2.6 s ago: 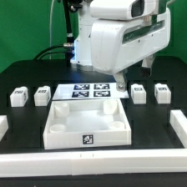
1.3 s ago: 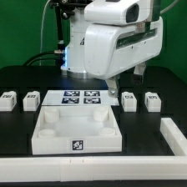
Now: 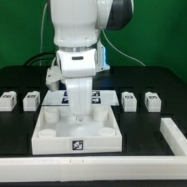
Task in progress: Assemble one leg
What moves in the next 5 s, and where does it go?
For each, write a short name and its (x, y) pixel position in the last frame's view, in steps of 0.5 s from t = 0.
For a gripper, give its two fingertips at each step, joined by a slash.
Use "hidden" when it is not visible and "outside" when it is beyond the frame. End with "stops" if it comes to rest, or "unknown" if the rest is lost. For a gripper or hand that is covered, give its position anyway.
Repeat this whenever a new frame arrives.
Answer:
white square tabletop: (77, 129) (77, 130) (77, 131) (84, 133) (107, 137) (132, 141) stops
gripper: (80, 119)/(78, 106) (78, 119)/(77, 111) (77, 116)/(77, 114) (77, 116)/(77, 114) (110, 122)/(110, 120) (125, 125)/(124, 124) (124, 126)/(123, 123) (125, 132)/(122, 118) (125, 132)/(122, 117) (137, 97)/(141, 88) (145, 90)/(164, 83)

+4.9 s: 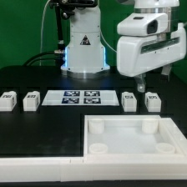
white table leg with tags: (153, 102) (153, 102) (153, 102) (153, 102) (153, 102) (153, 102) (153, 101) (153, 100) (153, 95) (155, 76) (156, 57)
gripper: (146, 90)/(162, 83) (141, 96)/(167, 92) (140, 96)/(167, 92) (145, 95)/(172, 93) (147, 96)/(173, 93) (144, 101)/(169, 98) (149, 101)/(163, 99) (151, 101)/(162, 99) (150, 91)/(161, 90) (153, 60)/(167, 58) (149, 58)/(163, 56)

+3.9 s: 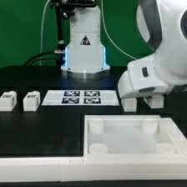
white table leg with tags: (153, 99) (155, 80) (156, 61) (157, 51) (156, 60) (165, 92) (170, 110) (170, 120) (168, 126) (167, 128) (165, 128)
gripper: (150, 96)/(161, 95) (153, 65)/(166, 63) (153, 63)/(166, 61) (149, 38)/(166, 36) (143, 43)/(160, 41) (155, 81)/(173, 79) (157, 99)/(174, 96) (158, 110)/(175, 107) (156, 116)/(173, 113) (155, 117)/(172, 114) (145, 119)/(182, 113)

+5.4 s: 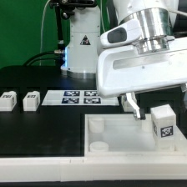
gripper: (145, 119)/(182, 112) (139, 104)/(179, 97) (142, 105)/(182, 96) (142, 105)/(182, 96) (143, 104)/(182, 94) (150, 115)/outside (149, 128)/outside (156, 126)/(179, 119) (155, 126)/(174, 123) (151, 123)/(169, 125) (156, 118)/(167, 125)

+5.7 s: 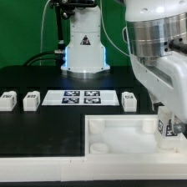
gripper: (162, 115)/(174, 127) (154, 111)/outside (151, 119)/outside (161, 119)/(182, 119) (159, 118)/(175, 123) (162, 117)/(169, 124) (161, 116)/(181, 125) (149, 121)/outside (150, 125)/outside (159, 123)/(179, 123) (160, 120)/(172, 126)

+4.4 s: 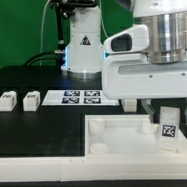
gripper: (160, 123)/(180, 123) (160, 120)/(174, 125) (160, 120)/(167, 127) (156, 117)/outside (150, 121)/outside (153, 125)/(184, 122) (161, 121)/(178, 125) (166, 121)/(173, 128) (161, 121)/(181, 133) (155, 123)/outside (146, 128)/(185, 125)

